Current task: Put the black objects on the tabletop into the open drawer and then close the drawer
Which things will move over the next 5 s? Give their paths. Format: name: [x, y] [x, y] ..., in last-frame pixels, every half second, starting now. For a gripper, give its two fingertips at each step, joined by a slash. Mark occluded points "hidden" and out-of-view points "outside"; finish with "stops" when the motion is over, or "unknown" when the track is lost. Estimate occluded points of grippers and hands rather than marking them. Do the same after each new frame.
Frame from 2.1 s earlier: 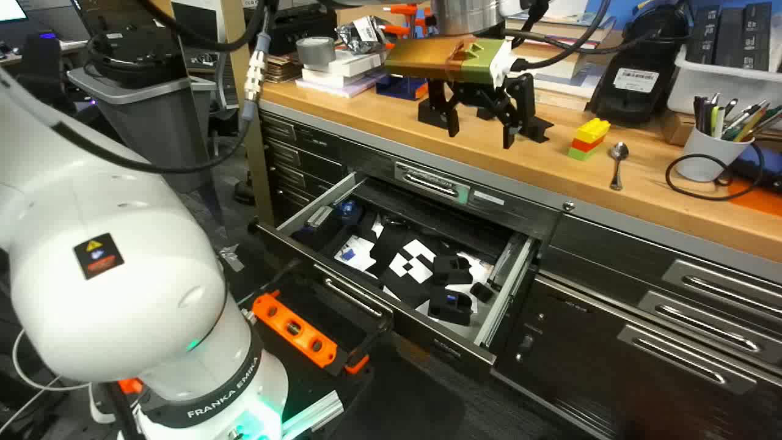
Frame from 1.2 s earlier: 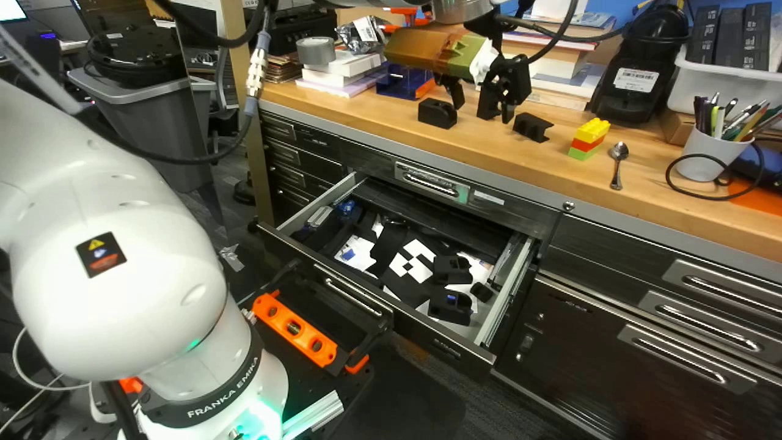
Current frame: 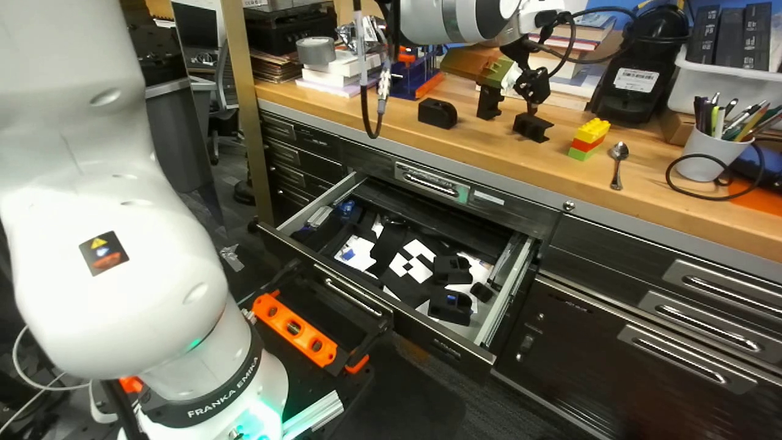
black channel bracket: [532, 127] [532, 127] [532, 127] [532, 127] [532, 127] [534, 129] [535, 130] [535, 130] [529, 133] [509, 145] [470, 170]
gripper: [532, 113]/[496, 103] [550, 121]/[514, 109] [545, 127]/[510, 116] [549, 127]/[515, 116] [557, 125]/[521, 114] [554, 133]/[517, 124] [553, 137]/[515, 128] [552, 138]/[518, 131] [550, 141]/[514, 135] [530, 155]/[495, 146] [488, 186]/[456, 171]

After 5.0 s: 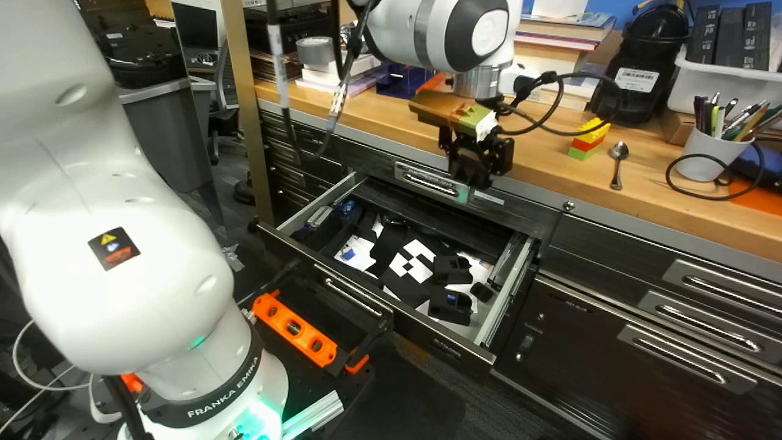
black channel bracket: [470, 170] [443, 197] [415, 224] [402, 241] [398, 251] stops
gripper: [488, 186]/[456, 171] [449, 226]/[419, 208] [426, 243]/[400, 223] [417, 256]/[392, 235] [413, 266]/[390, 244] [419, 265]/[395, 240] [431, 240]/[405, 216] [431, 194]/[404, 172] [405, 132]/[385, 107] [382, 93]/[370, 66] [403, 73]/[402, 45]

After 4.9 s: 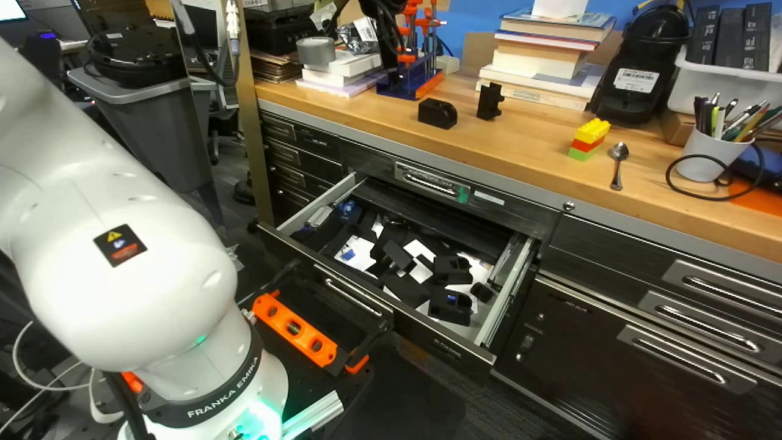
black rounded block: [437, 114] [437, 114] [437, 114] [438, 113] [441, 114] [440, 117] [441, 116] [442, 116] [439, 137] [436, 157] [432, 178]
gripper: [395, 78]/[391, 49] [429, 75]/[433, 48] [432, 94]/[442, 76] [419, 110]/[429, 95] [430, 115]/[438, 99] [435, 121]/[443, 105] [438, 126]/[444, 113] [440, 127]/[445, 118] [445, 138]/[449, 127] [444, 156]/[448, 140] [426, 195]/[431, 178]

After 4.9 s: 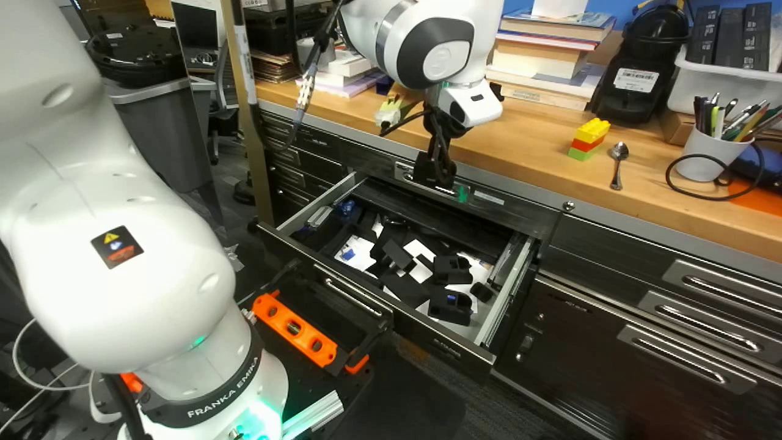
black rounded block: [434, 172] [427, 195] [422, 217] [419, 234] [418, 240] stops
gripper: [431, 186]/[436, 170] [420, 210]/[425, 194] [420, 228]/[425, 212] [418, 242]/[424, 226] [419, 247]/[425, 232] [418, 249]/[429, 224] [425, 231]/[434, 202] [437, 187]/[438, 155] [454, 113]/[446, 78] [482, 66]/[466, 33] [482, 70]/[463, 42]

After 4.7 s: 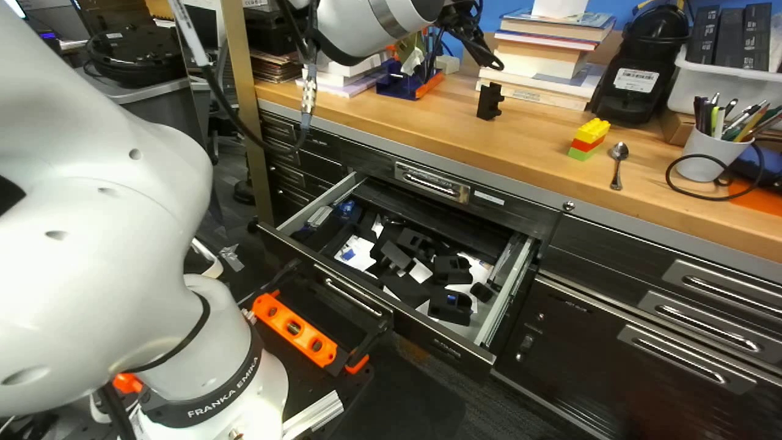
black notched bracket: [490, 101] [490, 101] [490, 101] [490, 101] [492, 101] [494, 101] [497, 101] [501, 103] [498, 112] [484, 131] [455, 170]
gripper: [488, 61]/[469, 31] [477, 82]/[458, 56] [469, 99]/[451, 76] [485, 103]/[471, 80] [503, 98]/[489, 77] [511, 106]/[498, 86] [510, 110]/[499, 94] [508, 107]/[501, 98] [506, 117]/[501, 108] [494, 132]/[490, 123] [464, 176]/[461, 166]

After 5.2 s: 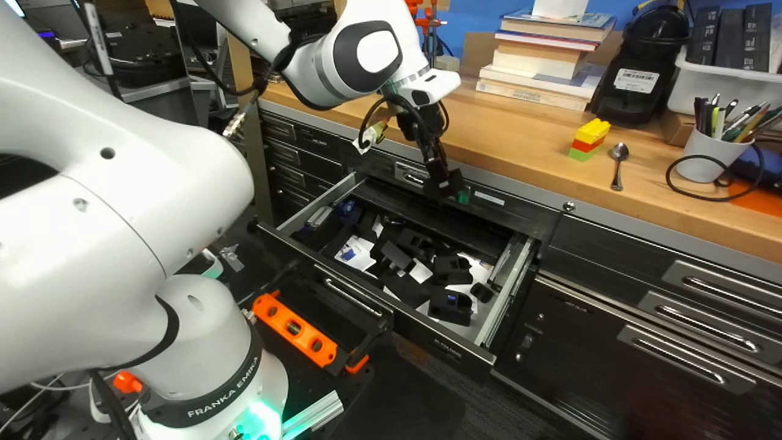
black notched bracket: [444, 186] [427, 205] [411, 224] [397, 241] [390, 249] [390, 252] [389, 254] [389, 255] [388, 257] stops
gripper: [449, 195]/[447, 185] [431, 221]/[428, 210] [419, 246]/[418, 235] [400, 256]/[400, 244] [388, 261]/[391, 248] [392, 272]/[398, 258] [396, 275]/[404, 258] [397, 278]/[411, 251] [394, 278]/[412, 251] [381, 282]/[406, 258] [377, 282]/[406, 261]

